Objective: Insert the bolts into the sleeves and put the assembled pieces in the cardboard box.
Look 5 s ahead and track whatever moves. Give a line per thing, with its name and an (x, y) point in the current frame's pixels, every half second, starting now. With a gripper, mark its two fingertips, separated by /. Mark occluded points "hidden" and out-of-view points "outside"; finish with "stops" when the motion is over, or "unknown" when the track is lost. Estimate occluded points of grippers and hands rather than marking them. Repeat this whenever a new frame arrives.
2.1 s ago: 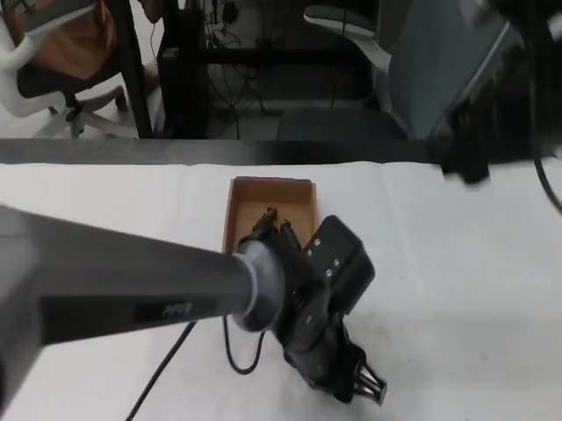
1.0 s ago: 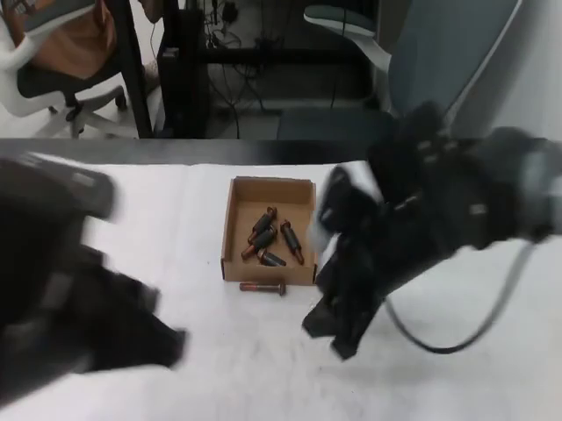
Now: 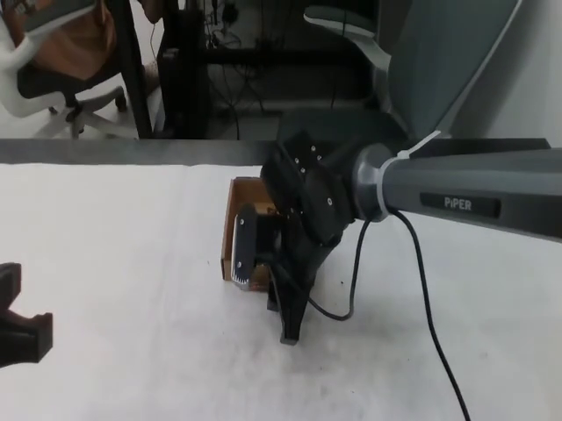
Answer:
copper-colored bolt: (263, 288) (268, 296) (270, 338) (277, 374) (280, 387) (280, 387) (279, 384) (276, 365) (273, 345) (278, 321) (316, 280)
black cylindrical sleeve: (13, 279) (12, 265) (38, 284) (54, 300) (57, 334) (33, 346) (22, 383) (36, 366) (50, 348) (80, 338) (180, 357)
left gripper: (4, 264)/(19, 267) (4, 250)/(19, 253) (23, 268)/(46, 271) (38, 283)/(63, 288) (41, 316)/(66, 322) (17, 327)/(42, 334) (3, 364)/(30, 372) (18, 345)/(44, 355) (34, 326)/(59, 338) (67, 316)/(90, 330) (172, 336)/(190, 356)
right gripper: (273, 280)/(272, 308) (281, 292)/(280, 309) (286, 334)/(284, 351) (289, 369)/(286, 383) (269, 329)/(267, 360) (262, 339)/(306, 404) (283, 372)/(292, 397) (283, 353)/(291, 375) (283, 334)/(290, 353) (288, 307)/(295, 325) (316, 251)/(328, 272)

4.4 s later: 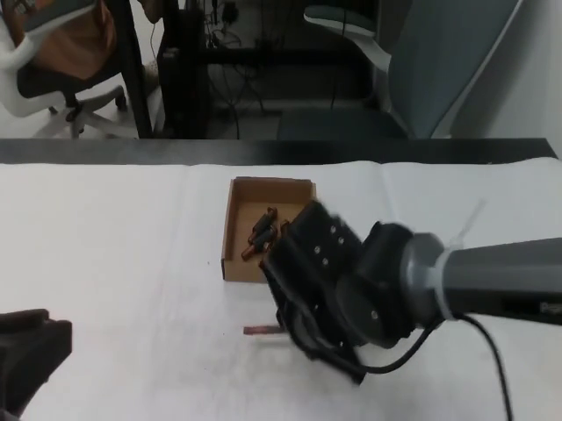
copper-colored bolt: (270, 330) (308, 288) (346, 247) (349, 262) hidden hidden hidden hidden hidden (296, 247) (291, 253)
black cylindrical sleeve: (61, 334) (160, 353) (259, 372) (304, 336) (301, 320) (288, 300) (284, 298) (283, 293) (283, 292) (282, 290) (281, 280)
left gripper: (47, 311)/(70, 325) (151, 332)/(170, 351) (255, 353)/(271, 377) (299, 318)/(316, 343) (299, 304)/(314, 329) (286, 285)/(301, 310) (283, 284)/(298, 308) (281, 278)/(297, 302) (281, 276)/(297, 301) (280, 274)/(296, 299) (276, 266)/(295, 285)
right gripper: (283, 318)/(289, 336) (310, 263)/(321, 283) (338, 207)/(354, 230) (339, 216)/(356, 237) (313, 224)/(328, 245) (296, 214)/(312, 235) (297, 197)/(312, 219) (293, 195)/(308, 218) (292, 195)/(307, 218) (290, 191)/(307, 215) (284, 204)/(300, 227)

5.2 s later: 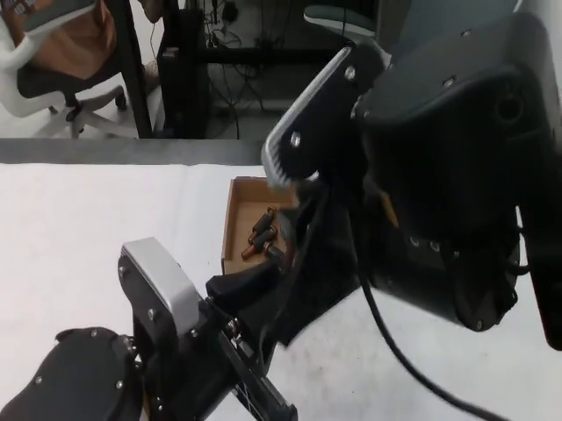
copper-colored bolt: (288, 257) (286, 258) (284, 260) (259, 170) (263, 257) (266, 264) stops
black cylindrical sleeve: (281, 274) (281, 271) (282, 268) (258, 175) (263, 257) (264, 264) stops
left gripper: (273, 261)/(294, 277) (272, 259)/(295, 274) (270, 256)/(296, 271) (255, 151)/(268, 164) (279, 180)/(293, 213) outside outside outside outside outside outside
right gripper: (280, 214)/(296, 236) (263, 179)/(279, 225) (246, 144)/(262, 213) (322, 90)/(338, 169) (361, 178)/(381, 248) outside outside outside outside outside outside

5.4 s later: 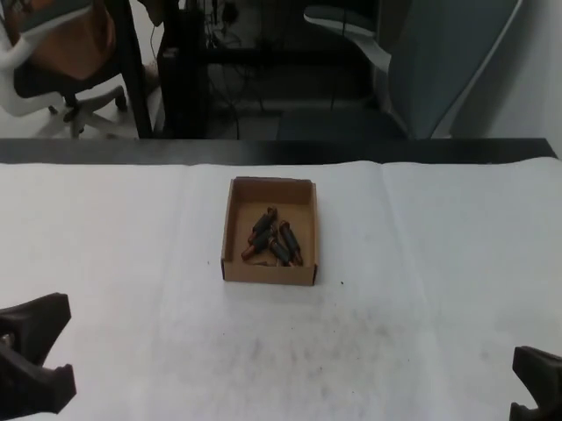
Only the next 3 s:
left gripper: (66, 297)/(72, 373) (76, 351)/(87, 410) (76, 355)/(87, 412) (102, 366)/(115, 418) (118, 373)/(132, 419) stops

